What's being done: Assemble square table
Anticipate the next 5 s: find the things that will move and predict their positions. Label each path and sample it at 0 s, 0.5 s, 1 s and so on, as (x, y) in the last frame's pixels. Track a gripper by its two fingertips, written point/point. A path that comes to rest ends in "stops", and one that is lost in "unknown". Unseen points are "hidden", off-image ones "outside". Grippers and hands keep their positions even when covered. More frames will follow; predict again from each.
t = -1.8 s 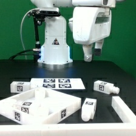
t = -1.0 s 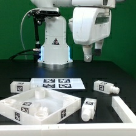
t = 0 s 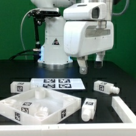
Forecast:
white table leg: (89, 109) (89, 109) (89, 109) (89, 109) (89, 109) (89, 109) (88, 109) (93, 101) (101, 92) (92, 87) (85, 84)
white square tabletop: (40, 106) (40, 106) (40, 106) (40, 106) (40, 106) (40, 106) (39, 106) (36, 107) (33, 107) stops
white table leg: (30, 109) (30, 109) (30, 109) (30, 109) (30, 109) (30, 109) (29, 109) (27, 109) (25, 109) stops
gripper: (86, 72)/(97, 68) (84, 80)/(98, 74) (80, 91)/(98, 85) (80, 99)/(101, 92) (78, 108)/(99, 100) (79, 115)/(99, 107) (78, 117)/(98, 109) (84, 115)/(94, 111) (97, 97)/(106, 94) (90, 93)/(99, 90) (82, 88)/(89, 86)

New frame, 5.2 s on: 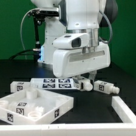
white table leg: (85, 84) (79, 83) (78, 85) (74, 87) (73, 88) stops
gripper: (81, 88)/(89, 86) (77, 88)/(85, 85) (76, 89)/(83, 87) (71, 93)/(78, 90) (68, 91)/(82, 86) (60, 80)/(76, 75) (50, 84)/(66, 77) (48, 86)/(64, 79) (39, 85)/(60, 79) (34, 84)/(57, 80) (27, 84)/(51, 82)

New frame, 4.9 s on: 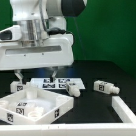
white square tabletop: (33, 107) (33, 107) (33, 107) (35, 108) (50, 107) (62, 108) (73, 108) (84, 108) (88, 108) (89, 109) (90, 111)
white table leg: (25, 109) (25, 109) (25, 109) (27, 110) (40, 110) (58, 110) (72, 111) (84, 112) (90, 111) (93, 113) (94, 114)
gripper: (26, 84)/(50, 82) (21, 86)/(41, 86) (10, 98)/(27, 101) (15, 100)/(21, 101) (28, 100)/(30, 100) (41, 103)/(42, 103) (41, 104)/(42, 104) (53, 108)/(55, 107) (53, 108)/(55, 107) (58, 112)/(60, 112) (57, 113)/(59, 113)

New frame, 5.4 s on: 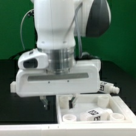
white table leg: (95, 116) (95, 116) (95, 116) (95, 116) (95, 116) (93, 116) (90, 114) (83, 93) (67, 90) (36, 98) (16, 106)
gripper: (52, 108)/(68, 107) (65, 101)/(92, 102) (72, 102)/(98, 105) (75, 103)/(101, 107) (81, 108)/(107, 113) (82, 110)/(103, 114) (87, 111)/(98, 113) (81, 89)/(92, 91) (63, 85)/(74, 85) (34, 90)/(45, 90) (12, 102)/(22, 102)

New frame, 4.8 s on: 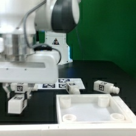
white table leg: (18, 103) (15, 107) (14, 108) stops
gripper: (13, 99)/(24, 99) (11, 102)/(21, 102) (10, 91)/(34, 91) (30, 80)/(53, 81) (51, 82)/(73, 83) (55, 81)/(77, 81) (60, 73)/(81, 73) (61, 80)/(81, 80) (62, 85)/(81, 84) (67, 90)/(85, 89) (72, 90)/(79, 89)

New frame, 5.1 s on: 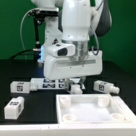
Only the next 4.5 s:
white table leg: (73, 87) (71, 87) (76, 87) (72, 88) (64, 88) (66, 88) (67, 87) (67, 88) (66, 89) (66, 89)
gripper: (70, 90)/(78, 89) (69, 89)/(74, 87) (78, 89)/(78, 86) (76, 90)/(73, 87) (68, 90)/(64, 88) (73, 88)/(66, 86) (72, 89)/(65, 87) (72, 89)/(65, 87) (72, 90)/(63, 88) (74, 84)/(59, 80)

